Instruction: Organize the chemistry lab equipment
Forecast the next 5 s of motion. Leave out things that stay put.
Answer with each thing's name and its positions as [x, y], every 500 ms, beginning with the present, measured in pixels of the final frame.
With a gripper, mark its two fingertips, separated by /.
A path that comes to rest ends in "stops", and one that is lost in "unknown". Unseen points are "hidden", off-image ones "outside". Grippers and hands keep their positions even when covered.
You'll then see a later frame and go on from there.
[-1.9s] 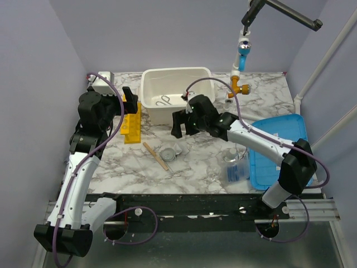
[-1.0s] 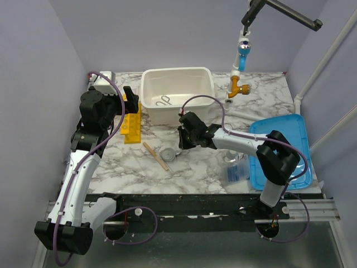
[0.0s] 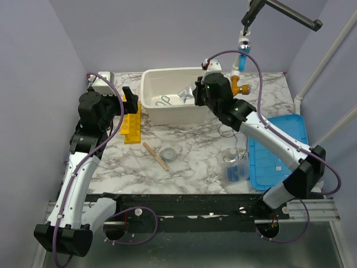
robot's right gripper: [194, 92]/[194, 92] [180, 93]/[200, 89] [158, 139]/[176, 130] [160, 153]/[177, 146] [162, 158]/[178, 152] [162, 157]/[174, 152] [163, 154]/[176, 150] [162, 123]/[175, 119] [171, 91]/[185, 89] [174, 90]/[187, 88] [177, 104]/[189, 102]

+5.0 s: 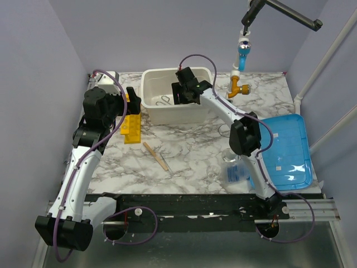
robot's right gripper: [177, 103]/[189, 101] [179, 111]/[190, 108] [178, 112]/[192, 109] [178, 111]/[194, 107] [176, 95]/[194, 92] [155, 121]/[171, 113] [159, 154]/[168, 149] [163, 161]/[167, 158] [166, 159]/[166, 159] [166, 115]/[166, 115] [180, 71]/[180, 71]

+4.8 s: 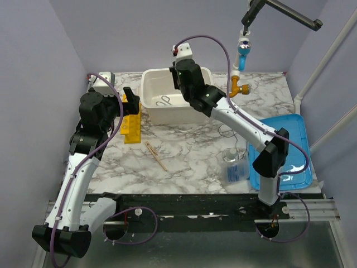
wooden test tube clamp: [156, 156] [156, 156] [156, 156] [156, 156] [156, 156] hidden hidden hidden [173, 82] [172, 89] [171, 100]
robot's right gripper: [177, 74]/[177, 74] [179, 82]/[179, 82] [175, 93]/[183, 88] [163, 101]/[173, 94] [153, 145]/[163, 138] [153, 162]/[160, 157] [157, 161]/[159, 160] [160, 142]/[160, 142] [175, 92]/[175, 92] [176, 95]/[176, 95] [172, 99]/[179, 92]

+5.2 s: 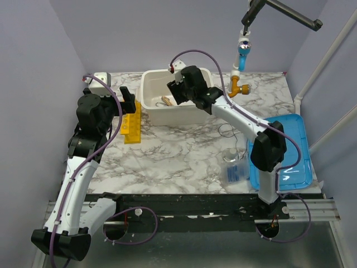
white plastic bin: [178, 96] [178, 96] [178, 96] [178, 96] [178, 96] [178, 96] [178, 96] [178, 96] [178, 97] [178, 109] [178, 121]
metal tweezers: hidden hidden hidden hidden hidden hidden hidden hidden hidden [172, 119] [171, 130]
wooden test tube clamp: [171, 105] [171, 105] [171, 105] [171, 105] [171, 105] [171, 105] [171, 105] [171, 105] [171, 106] [173, 115] [173, 127]
thin glass rod: [138, 163] [138, 163] [138, 163] [138, 163] hidden hidden hidden hidden [186, 125] [184, 109] [180, 103]
metal crucible tongs: [168, 104] [168, 104] [168, 104] [168, 104] [168, 104] [168, 104] [168, 104] [168, 104] [168, 105] [168, 117] [167, 129]
robot's left gripper: [110, 95]/[133, 94] [110, 96]/[132, 94] [109, 97]/[131, 95] [109, 97]/[131, 95] [109, 97]/[131, 95] [116, 97]/[137, 96] [123, 90]/[142, 88] [136, 95]/[147, 94] [144, 100]/[146, 100] [142, 111]/[144, 111] [140, 124]/[146, 124]
robot's right gripper: [173, 96]/[184, 89] [152, 133]/[164, 126] [139, 175]/[149, 166] [144, 175]/[150, 170] [149, 170]/[149, 169] [156, 162]/[157, 161] [176, 142]/[177, 142] [188, 135]/[189, 134] [188, 131]/[189, 131] [188, 117]/[189, 116] [182, 107]/[183, 107]

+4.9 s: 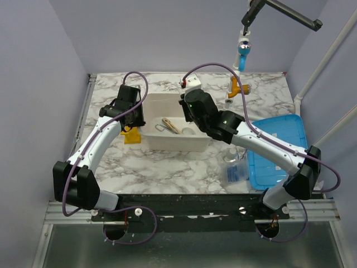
thin glass rod: [182, 100] [172, 109] [171, 122] [173, 127] stops
robot's left gripper: [141, 123]/[144, 123] [138, 123]/[152, 121] [126, 105]/[144, 105] [117, 106]/[136, 106] [116, 106]/[135, 107] [114, 106]/[135, 106] stops
robot's right gripper: [185, 106]/[186, 106] [177, 113]/[178, 112] [175, 125]/[176, 124] [174, 132]/[174, 131] [173, 134]/[176, 131] [168, 129]/[175, 121] [189, 112]/[202, 106] [210, 156]/[220, 154] [204, 169]/[212, 167] [204, 170]/[209, 169] [204, 168]/[204, 168]

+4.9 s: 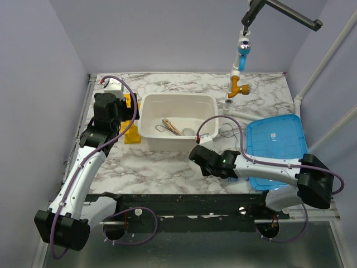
small clear glass beaker: hidden hidden [193, 145] [189, 130] hidden hidden [199, 123] stops
blue plastic lid: [278, 152] [278, 152] [278, 152] [278, 152] [278, 152] [278, 152] [278, 152] [277, 152] [273, 154] [268, 157] [268, 157]
robot's right gripper: [204, 168]/[205, 168] [200, 166]/[200, 166] [191, 138]/[191, 138] [192, 111]/[192, 111] [194, 113]/[194, 113] [195, 118]/[196, 117] [191, 120]/[197, 117] [181, 113]/[193, 108] [207, 126]/[226, 124] [228, 143]/[247, 147] [223, 153]/[241, 157]

